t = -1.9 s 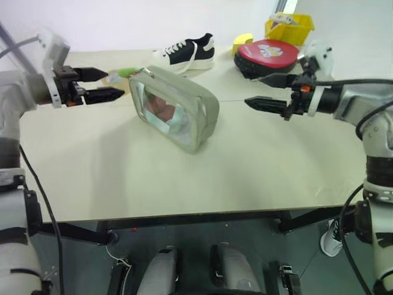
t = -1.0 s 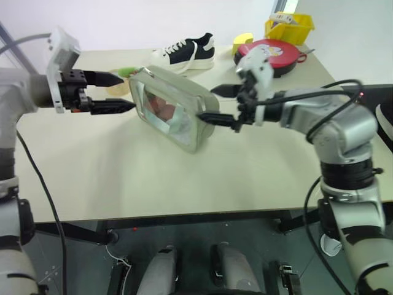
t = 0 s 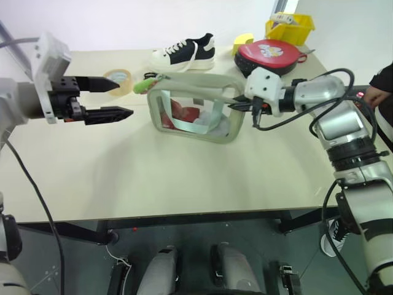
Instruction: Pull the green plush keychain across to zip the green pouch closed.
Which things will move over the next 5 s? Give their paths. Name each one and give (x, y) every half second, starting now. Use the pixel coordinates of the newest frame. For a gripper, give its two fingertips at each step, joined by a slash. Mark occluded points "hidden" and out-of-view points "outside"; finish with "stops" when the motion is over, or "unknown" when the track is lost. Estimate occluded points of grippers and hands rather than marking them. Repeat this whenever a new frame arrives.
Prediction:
green pouch with clear window: (196, 108) (206, 106) (206, 106) (204, 107) (199, 117) (195, 121) (195, 124) (195, 128) stops
green plush keychain: (145, 85) (152, 90) (152, 91) (150, 95) (143, 105) (138, 102) (137, 108) (137, 117) stops
left gripper: (120, 85)/(134, 112) (127, 90)/(140, 115) (128, 89)/(141, 114) (128, 91)/(141, 116) (127, 93)/(141, 118) (128, 92)/(142, 117) (130, 91)/(144, 116) (125, 96)/(140, 119) (132, 125)/(146, 143) (135, 129)/(141, 139) (131, 124)/(136, 132)
right gripper: (233, 98)/(227, 106) (244, 92)/(239, 115) (217, 88)/(212, 107) (205, 91)/(200, 103) (201, 103)/(196, 112) (196, 108)/(191, 116) (195, 110)/(193, 123) (199, 106)/(198, 132) (207, 87)/(204, 123) (210, 92)/(205, 126) (233, 108)/(231, 135)

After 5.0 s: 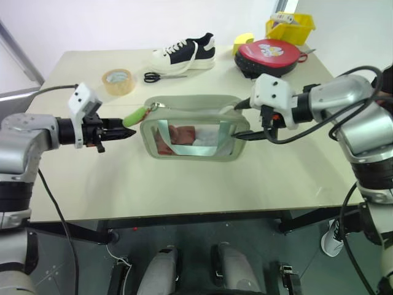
green plush keychain: (136, 117) (134, 106) (134, 111) (133, 110) (147, 81) (160, 104) (173, 127) (173, 128) (175, 128) (175, 125) (175, 124)
left gripper: (131, 124)/(136, 132) (137, 113)/(141, 121) (116, 106)/(131, 126) (130, 111)/(133, 119) (141, 79)/(144, 84) (142, 98)/(149, 109) (144, 117)/(154, 134) (147, 121)/(152, 127) (148, 120)/(153, 124) stops
right gripper: (233, 108)/(231, 135) (232, 113)/(228, 120) (232, 112)/(227, 119) (230, 112)/(226, 119) (228, 112)/(224, 119) (228, 112)/(224, 119) (227, 111)/(223, 119) (226, 110)/(221, 118) (190, 112)/(189, 147) (177, 121)/(175, 157) (172, 126)/(169, 152)

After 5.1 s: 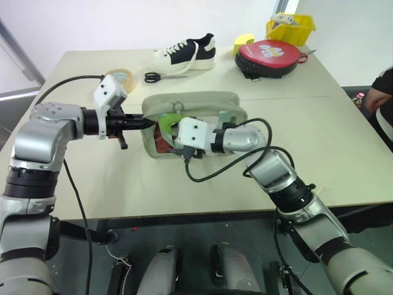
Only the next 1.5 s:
green plush keychain: (174, 124) (181, 115) (227, 99) (262, 123)
right gripper: (171, 127)/(168, 150) (180, 121)/(176, 127) (235, 98)/(232, 103) (263, 122)/(264, 129)

